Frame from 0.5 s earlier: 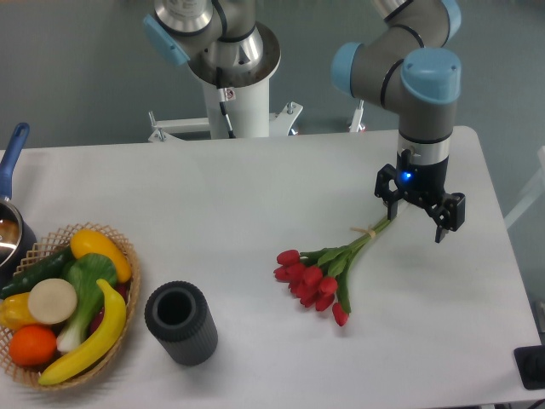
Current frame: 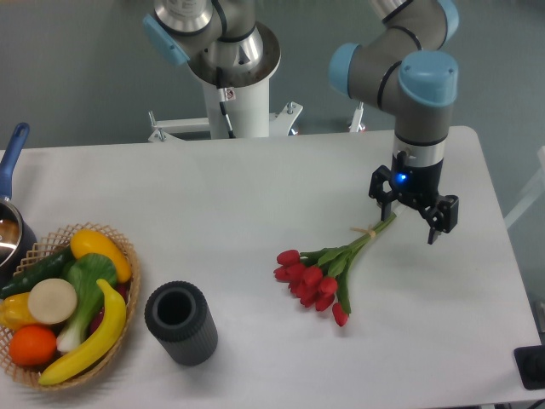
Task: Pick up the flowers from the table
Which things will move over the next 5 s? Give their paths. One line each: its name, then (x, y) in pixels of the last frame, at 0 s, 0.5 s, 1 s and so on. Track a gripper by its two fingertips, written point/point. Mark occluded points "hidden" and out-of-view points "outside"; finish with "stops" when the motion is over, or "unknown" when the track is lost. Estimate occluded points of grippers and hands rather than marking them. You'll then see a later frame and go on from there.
bouquet of red tulips: (330, 267) (330, 267) (330, 267) (330, 267) (330, 267) (330, 267) (330, 267) (330, 266) (327, 265) (325, 263) (322, 257)
gripper: (434, 239)/(390, 218) (409, 242)/(367, 220) (399, 244)/(356, 224) (371, 254)/(334, 228) (360, 254)/(325, 227) (365, 260)/(331, 234) (363, 262)/(329, 235) (358, 263)/(327, 239) (351, 258)/(333, 244) (349, 254)/(335, 243) (349, 246)/(335, 236)

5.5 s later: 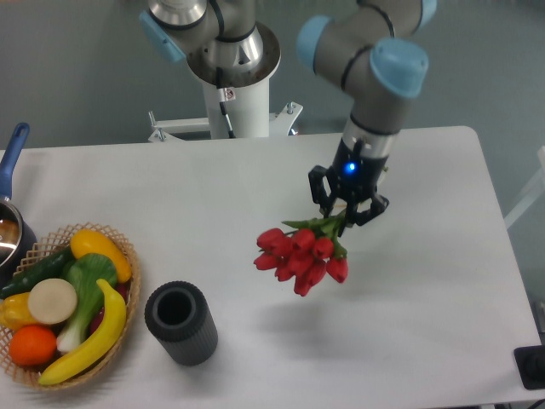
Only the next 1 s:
bouquet of red tulips: (313, 244) (277, 208) (257, 177)
gripper: (341, 235)/(324, 226) (317, 213)/(295, 204) (279, 210)/(256, 196)

